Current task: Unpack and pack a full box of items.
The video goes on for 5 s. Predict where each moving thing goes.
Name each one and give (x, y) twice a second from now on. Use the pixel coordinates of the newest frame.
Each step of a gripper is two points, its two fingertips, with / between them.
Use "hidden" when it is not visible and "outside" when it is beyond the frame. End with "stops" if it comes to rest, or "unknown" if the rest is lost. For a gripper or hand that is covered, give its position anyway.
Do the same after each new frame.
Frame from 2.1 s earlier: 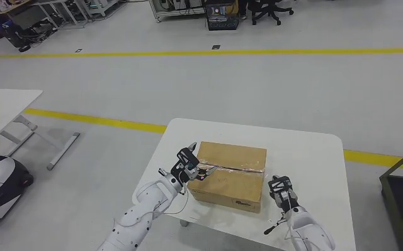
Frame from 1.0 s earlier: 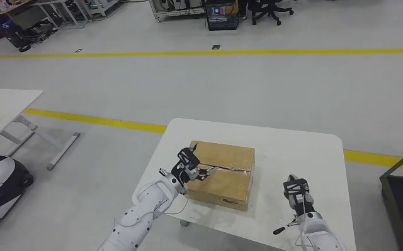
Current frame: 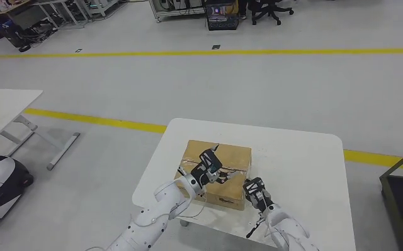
clear packing tape strip: (215, 166) (212, 166) (210, 165) (210, 165) (210, 165) (210, 165) (209, 161) (204, 152) (196, 143) (189, 136) (180, 133)
robot's left gripper: (216, 142)/(240, 173) (220, 143)/(244, 175) (241, 153)/(259, 187) (242, 150)/(254, 180) (240, 153)/(249, 182) (243, 158)/(247, 170) (241, 154)/(241, 154) (225, 139)/(225, 139) (207, 127)/(207, 127) (190, 116)/(190, 116) (175, 110)/(175, 110)
robot's right gripper: (244, 181)/(245, 181) (256, 177)/(257, 177) (303, 192)/(303, 192) (304, 190)/(305, 190) (315, 191)/(316, 191) (315, 190)/(315, 190) (308, 187)/(308, 187) (297, 178)/(297, 178) (281, 167)/(281, 167) (241, 171)/(241, 171) (240, 171)/(240, 171)

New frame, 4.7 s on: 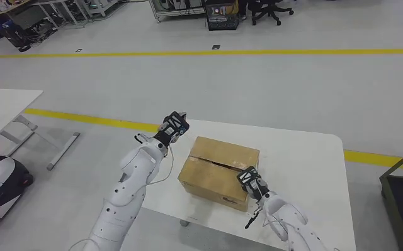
clear packing tape strip: (186, 134) (177, 132) (170, 132) (166, 131) (163, 134) (178, 149) (195, 162) (197, 164) (196, 164) stops
robot's left gripper: (185, 113)/(185, 113) (168, 110)/(168, 111) (153, 109)/(153, 109) (142, 110)/(142, 110) (135, 114)/(135, 114) (124, 112)/(136, 125) (119, 110)/(140, 128) (195, 132)/(206, 160) (225, 143)/(226, 171) (225, 138)/(224, 162) (232, 152)/(232, 152)
robot's right gripper: (240, 173)/(241, 173) (241, 171)/(241, 171) (242, 173)/(243, 173) (245, 174)/(245, 174) (245, 173)/(246, 173) (246, 173)/(246, 173) (246, 169)/(246, 169) (276, 164)/(277, 164) (296, 173)/(296, 173) stops

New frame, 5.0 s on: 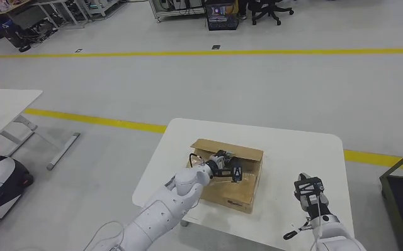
brown cardboard box: (223, 174) (237, 183) (242, 183) (242, 184) (242, 184) (242, 184) (242, 184) (246, 180) (249, 176) (251, 174) (251, 173)
clear packing tape strip: (194, 162) (205, 164) (213, 158) (211, 159) (209, 160) (208, 160) (208, 160) (212, 156) (216, 153) (220, 151) (220, 151)
robot's left gripper: (232, 152)/(232, 152) (244, 160)/(244, 161) (256, 133)/(258, 153) (266, 106)/(272, 135) (257, 122)/(259, 154) (241, 150)/(239, 181) (249, 150)/(243, 175) (253, 153)/(253, 158) (265, 132)/(264, 152) (269, 115)/(271, 143) (272, 113)/(271, 139)
robot's right gripper: (298, 175)/(298, 175) (303, 179)/(304, 179) (312, 181)/(313, 181) (323, 185)/(324, 185) (315, 182)/(316, 182) (308, 179)/(308, 179) (310, 180)/(310, 180) stops

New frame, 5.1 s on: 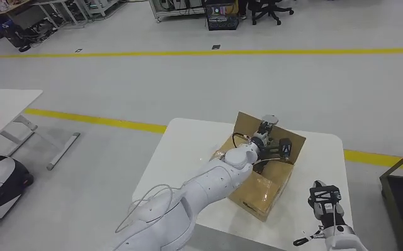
clear packing tape strip: (220, 151) (220, 151) (224, 149) (229, 159) (235, 166) (239, 168) (239, 168) (239, 168) (239, 168) (239, 168) hidden
robot's left gripper: (274, 114)/(271, 140) (274, 113)/(273, 140) (265, 112)/(268, 139) (246, 116)/(252, 144) (219, 120)/(230, 148) (214, 121)/(227, 149) (214, 121)/(227, 149) (209, 129)/(221, 159) stops
robot's right gripper: (313, 182)/(313, 182) (316, 183)/(316, 183) (312, 179)/(312, 179) (308, 178)/(308, 178) (295, 159)/(296, 159) (286, 143)/(286, 142) (278, 139)/(278, 139) (264, 167)/(264, 167) (262, 171)/(262, 171) (265, 186)/(274, 175) (261, 197)/(275, 178)

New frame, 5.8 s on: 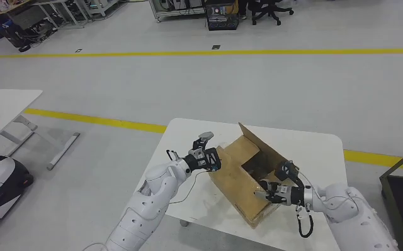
brown cardboard box: (253, 177) (253, 177) (258, 173) (264, 168) (264, 166) (264, 167) (263, 170) (260, 176) stops
robot's left gripper: (209, 130)/(221, 161) (209, 130)/(221, 161) (209, 130)/(221, 161) (209, 130)/(221, 161) (209, 130)/(221, 161) (200, 126)/(212, 159) (206, 128)/(218, 161) (213, 133)/(223, 167) (221, 143)/(226, 178) (212, 131)/(223, 165) (210, 129)/(223, 161)
robot's right gripper: (253, 195)/(257, 186) (249, 195)/(251, 191) (265, 185)/(265, 184) (277, 183)/(277, 183) (276, 183)/(276, 183) (280, 185)/(281, 184) (273, 199)/(273, 199) (273, 217)/(273, 206) (288, 222)/(295, 181) (305, 210)/(320, 176) (311, 171)/(311, 170)

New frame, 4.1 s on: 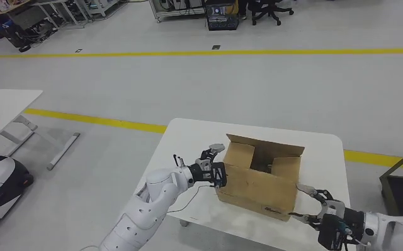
robot's left gripper: (221, 142)/(227, 176) (210, 129)/(223, 162) stops
robot's right gripper: (290, 218)/(298, 182) (307, 204)/(325, 173) (306, 169)/(306, 168) (288, 172)/(288, 172) (295, 171)/(295, 171) (287, 179)/(287, 179) (275, 192)/(275, 192) (265, 207)/(265, 207) (259, 216)/(259, 216) (258, 215)/(258, 215) (258, 204)/(258, 204)

